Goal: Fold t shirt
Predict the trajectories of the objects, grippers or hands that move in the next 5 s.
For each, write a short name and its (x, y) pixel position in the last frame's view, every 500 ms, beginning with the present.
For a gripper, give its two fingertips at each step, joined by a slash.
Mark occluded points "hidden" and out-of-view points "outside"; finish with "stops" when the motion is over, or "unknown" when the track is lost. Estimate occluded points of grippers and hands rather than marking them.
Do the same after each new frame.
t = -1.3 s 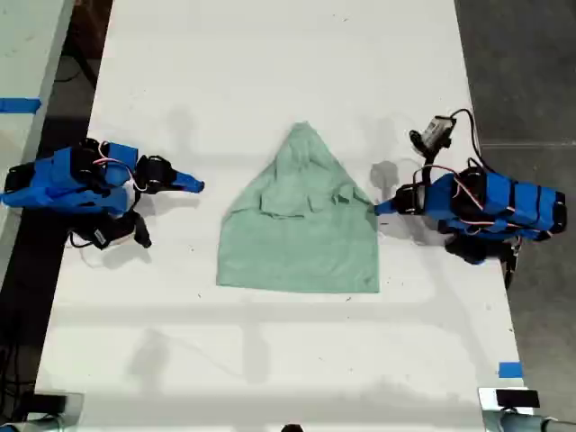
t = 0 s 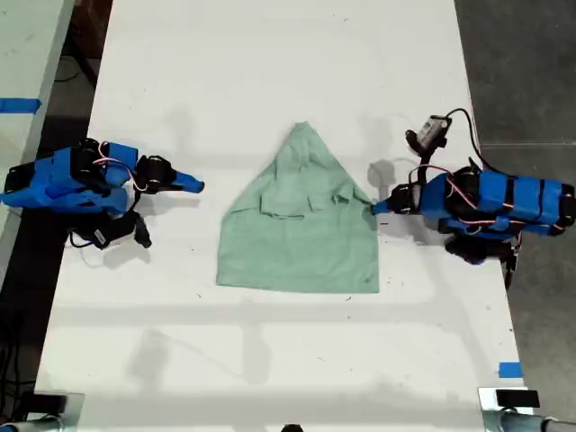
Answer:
green t-shirt: (300, 227) (304, 229) (299, 229) (295, 229) (295, 229) (297, 229) (288, 230) (281, 230) stops
robot's right gripper: (376, 211)/(377, 211) (371, 233)/(382, 233) (361, 231)/(363, 230) (301, 240)/(303, 240) (329, 240)/(341, 236) (349, 244)/(354, 243) (312, 247)/(314, 246) (303, 249)/(325, 240) (362, 219)/(364, 219) (377, 219)/(378, 219) (378, 219)/(380, 219)

